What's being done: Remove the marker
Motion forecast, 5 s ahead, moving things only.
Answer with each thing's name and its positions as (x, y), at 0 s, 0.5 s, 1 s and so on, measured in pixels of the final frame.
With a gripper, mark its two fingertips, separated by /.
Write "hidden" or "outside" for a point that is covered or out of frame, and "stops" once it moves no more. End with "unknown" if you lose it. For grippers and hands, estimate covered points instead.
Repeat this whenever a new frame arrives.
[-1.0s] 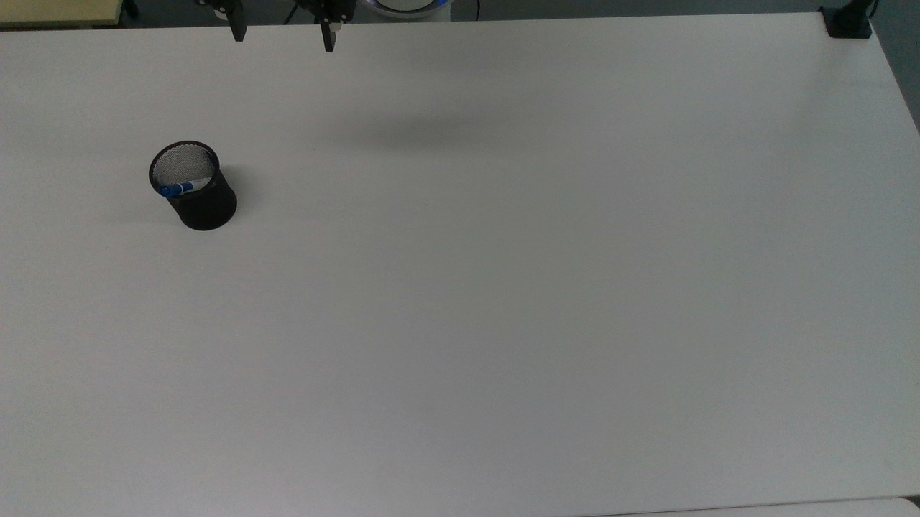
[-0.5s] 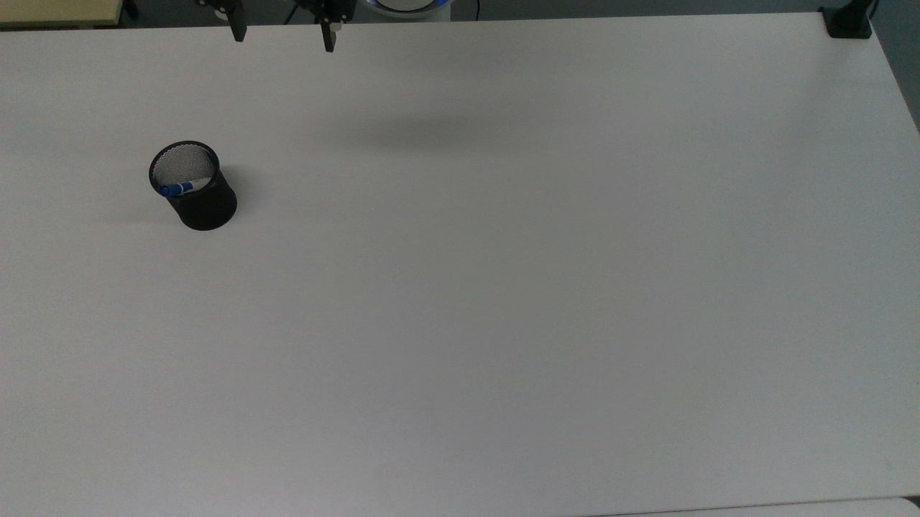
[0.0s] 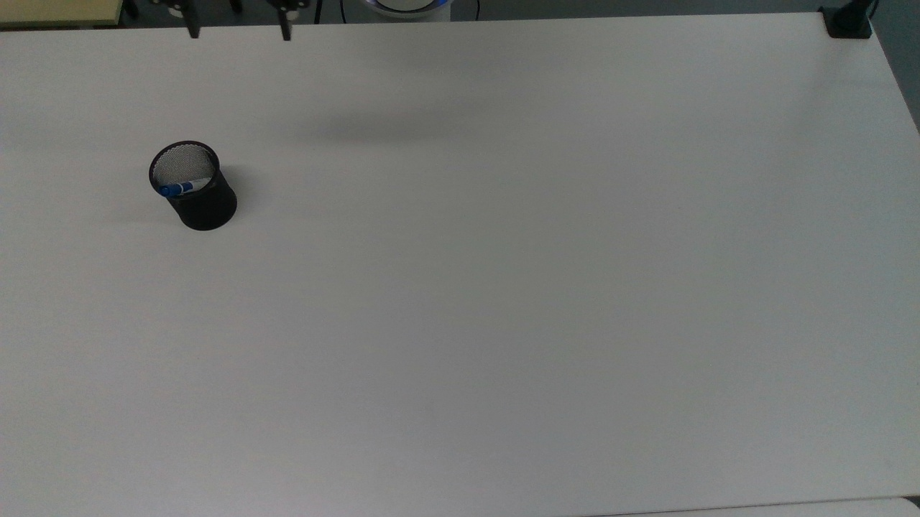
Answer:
blue and white marker: (188, 187) (188, 187) (188, 187) (187, 185) (173, 160) (204, 126) (333, 134) (414, 167) (442, 207) (452, 228) (453, 231)
gripper: (195, 35)/(279, 37) (123, 96)/(201, 103) (132, 170)/(203, 179) (154, 207)/(186, 212) (144, 193)/(157, 195) (136, 97)/(152, 99) (317, 155)/(332, 154) (407, 227)/(420, 226) (443, 274)/(455, 273) (434, 280)/(479, 279) (397, 192)/(469, 192)

